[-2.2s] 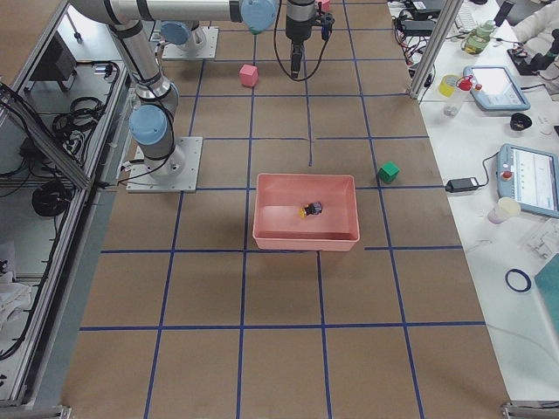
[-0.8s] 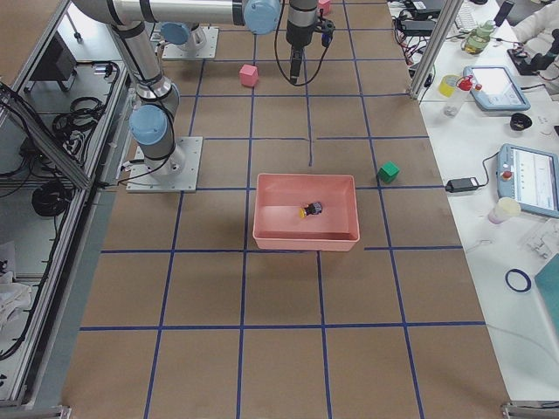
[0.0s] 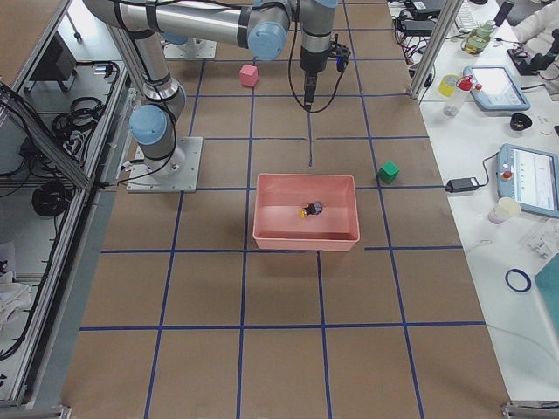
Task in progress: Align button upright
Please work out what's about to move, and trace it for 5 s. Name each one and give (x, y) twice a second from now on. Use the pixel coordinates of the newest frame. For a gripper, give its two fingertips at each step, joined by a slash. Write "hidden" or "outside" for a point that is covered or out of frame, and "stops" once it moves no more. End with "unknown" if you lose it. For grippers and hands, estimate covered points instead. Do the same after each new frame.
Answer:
robot's right gripper: (309, 93)/(307, 110) (316, 137)/(315, 157) (317, 169)/(315, 190) (312, 189)/(310, 210) (305, 199)/(303, 220) (298, 203)/(294, 224) (297, 208)/(293, 228) (297, 217)/(296, 222) (310, 213)/(310, 213) (312, 198)/(312, 199) (304, 194)/(301, 206)

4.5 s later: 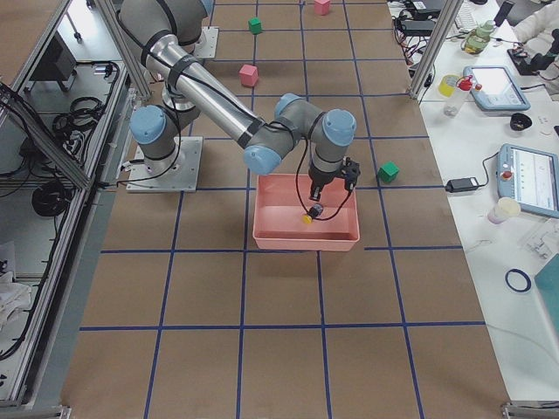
robot's right gripper: (312, 198)/(312, 199) (304, 194)/(301, 206) (299, 189)/(296, 211) (286, 194)/(284, 216) (277, 203)/(277, 225) (298, 205)/(296, 227) (312, 205)/(309, 227) (314, 207)/(308, 228) (314, 208)/(308, 229) (313, 207)/(310, 229) (315, 205)/(318, 227)

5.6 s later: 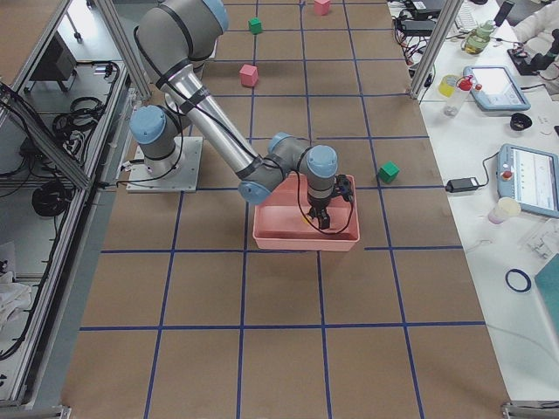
robot's right gripper: (314, 206)/(321, 228) (313, 206)/(322, 228) (322, 206)/(319, 228) (328, 208)/(315, 227) (329, 212)/(310, 227) (328, 216)/(307, 228) (328, 218)/(305, 228) (328, 218)/(305, 227) (327, 216)/(305, 226) (326, 212)/(308, 227) (322, 208)/(314, 229)

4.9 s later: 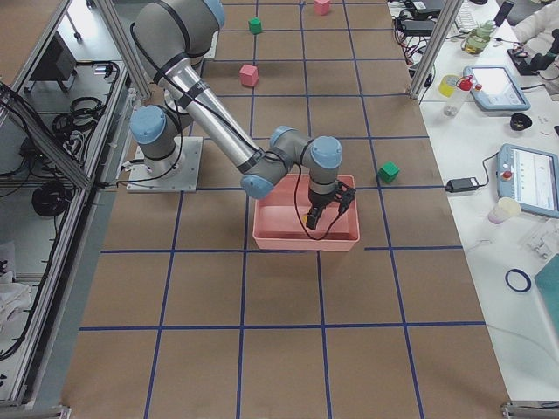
robot's right gripper: (322, 209)/(313, 229) (322, 200)/(321, 222) (320, 195)/(331, 216) (321, 193)/(336, 211) (320, 194)/(337, 211) (319, 194)/(337, 211) (319, 194)/(337, 211) (317, 195)/(335, 211) (310, 196)/(328, 212) (306, 195)/(324, 211) (304, 197)/(322, 214)

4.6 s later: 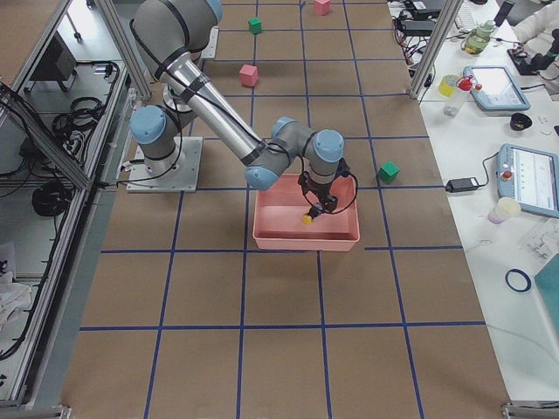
robot's right gripper: (306, 195)/(324, 212) (303, 198)/(321, 214) (301, 198)/(319, 215) (300, 199)/(317, 215) (301, 207)/(310, 217) (302, 209)/(306, 214) (311, 198)/(311, 199) (310, 191)/(311, 192) (295, 185)/(307, 203) (288, 187)/(302, 207) (287, 188)/(300, 208)

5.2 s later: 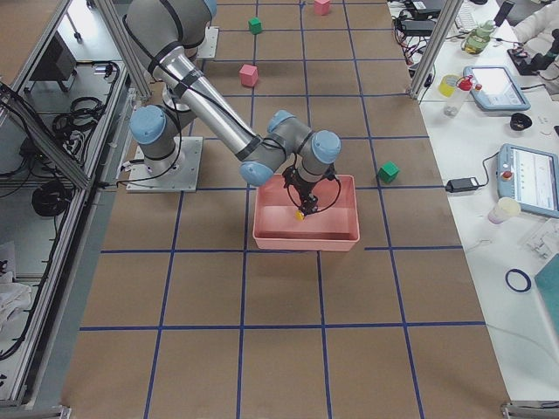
black push button with yellow cap: (307, 210) (307, 210) (307, 210) (307, 210) (307, 210) (306, 211) (306, 212) (306, 212) (306, 211) (313, 193) (322, 171)
robot's right gripper: (286, 188)/(300, 208) (293, 195)/(308, 214) (298, 201)/(314, 219) (298, 201)/(313, 220) (296, 202)/(312, 221) (295, 204)/(310, 222) (294, 204)/(309, 222) (296, 212)/(303, 221) (297, 213)/(304, 221) (303, 203)/(310, 211) (313, 179)/(319, 188)

